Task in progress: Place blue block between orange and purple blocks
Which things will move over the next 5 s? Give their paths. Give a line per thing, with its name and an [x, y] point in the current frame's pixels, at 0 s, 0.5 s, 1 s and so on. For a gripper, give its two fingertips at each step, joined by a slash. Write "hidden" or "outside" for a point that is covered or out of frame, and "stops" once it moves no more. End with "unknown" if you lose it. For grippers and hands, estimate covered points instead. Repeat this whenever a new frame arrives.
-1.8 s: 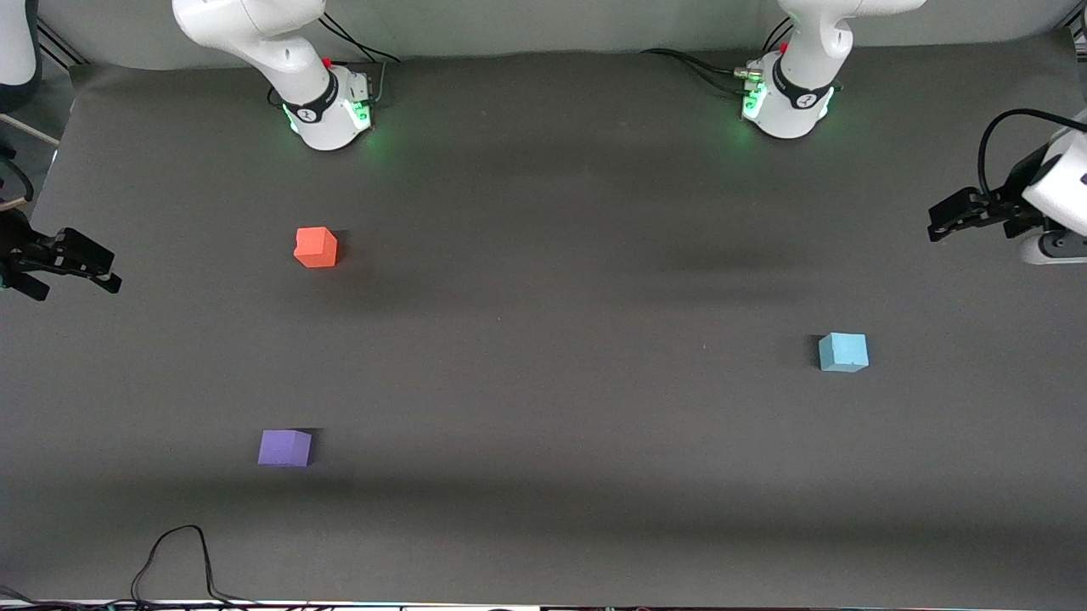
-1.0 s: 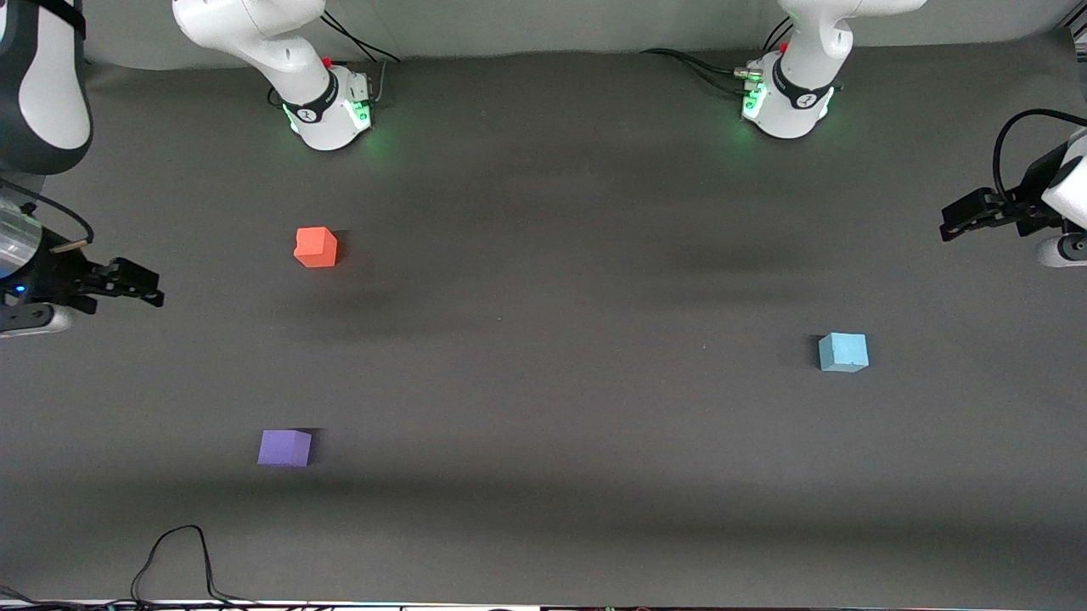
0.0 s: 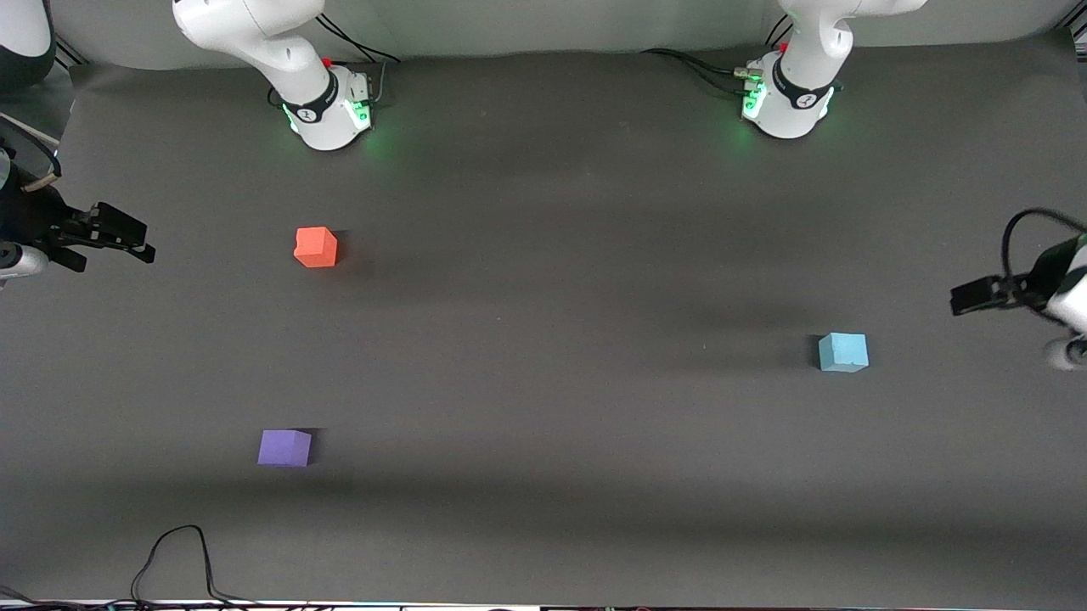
light blue block: [844, 351] [844, 351] [844, 351] [844, 351] [844, 351] [845, 350] [886, 303] [930, 237] [829, 219] hidden [547, 312]
robot's left gripper: [955, 310]/[1030, 305] [882, 360]/[941, 355] [838, 351]/[889, 348] [831, 353]/[880, 350] [824, 352]/[871, 348] [830, 352]/[860, 349] [865, 320]/[896, 317] [939, 213]/[980, 209] [817, 213]/[857, 207] [589, 262]/[624, 250] [525, 300]/[554, 291]

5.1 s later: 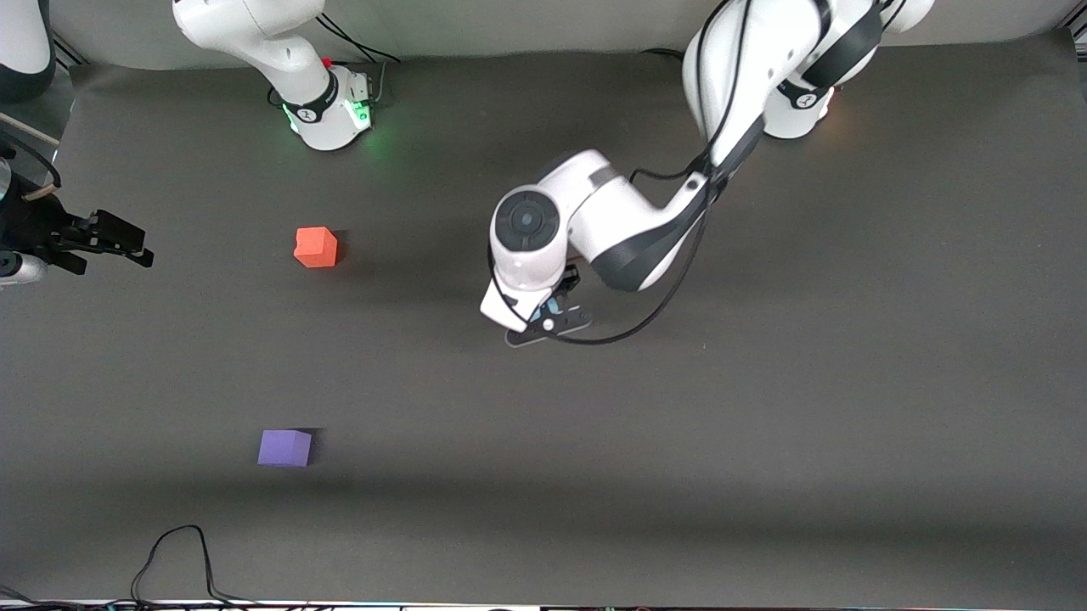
robot's left gripper: [519, 306]/[548, 298] [520, 323]/[545, 316] [519, 322]/[546, 316] [531, 333]/[577, 322] [628, 345]/[685, 327] [797, 339]/[865, 329] [887, 294]/[960, 285] [923, 272]/[996, 261] [919, 275]/[988, 265] [937, 271]/[1005, 261] [935, 269]/[1004, 259]
robot's right gripper: [87, 268]/[149, 261] [90, 268]/[151, 262] [90, 269]/[152, 262] [93, 271]/[154, 264] [94, 271]/[154, 264] [96, 271]/[157, 265] [97, 272]/[157, 266] [107, 275]/[167, 266] [181, 288]/[238, 272] [389, 289]/[445, 269] [527, 319]/[576, 302]

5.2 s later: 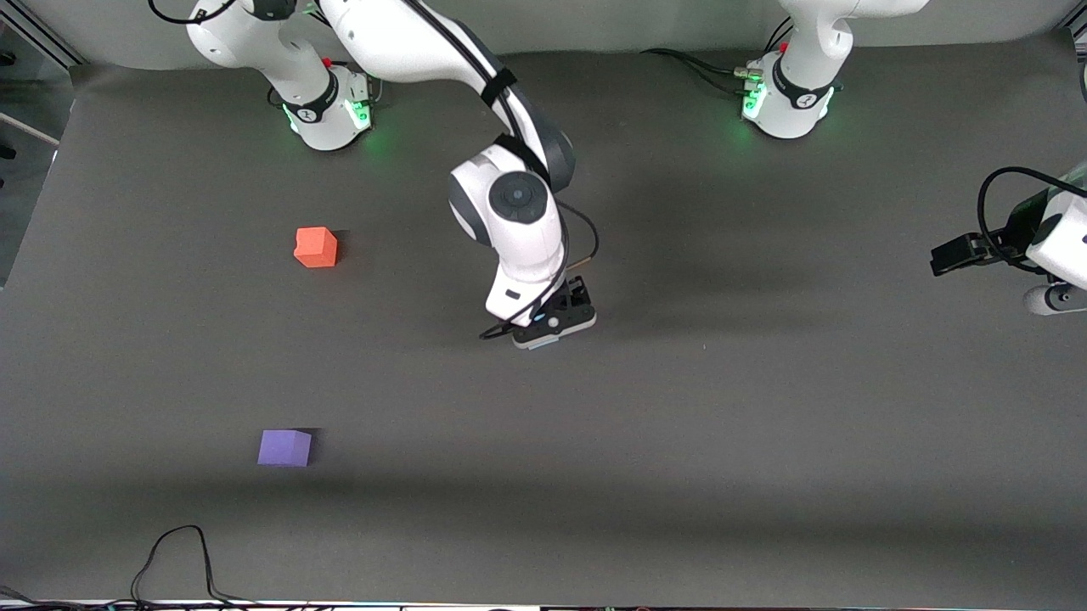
robot's right gripper: [523, 332]/[570, 316] [511, 353]/[554, 338] [521, 342]/[564, 326] [516, 339]/[549, 327] [485, 346]/[511, 338] [312, 377]/[339, 370] [263, 378]/[289, 372] [284, 373]/[309, 367] [280, 371]/[316, 364] [268, 379]/[311, 369] [251, 386]/[296, 375]

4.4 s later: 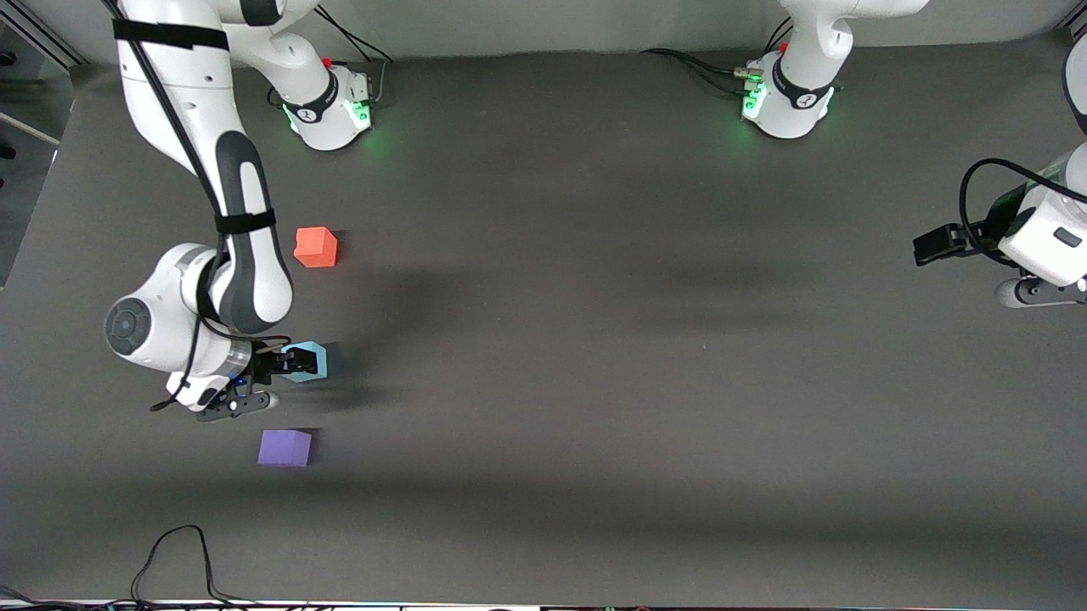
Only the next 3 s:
robot's right gripper: [270, 378]/[313, 369] [254, 385]/[299, 374] [219, 380]/[266, 362] [175, 354]/[226, 328] [137, 305]/[197, 284] [133, 247]/[197, 231] [147, 193]/[210, 180]

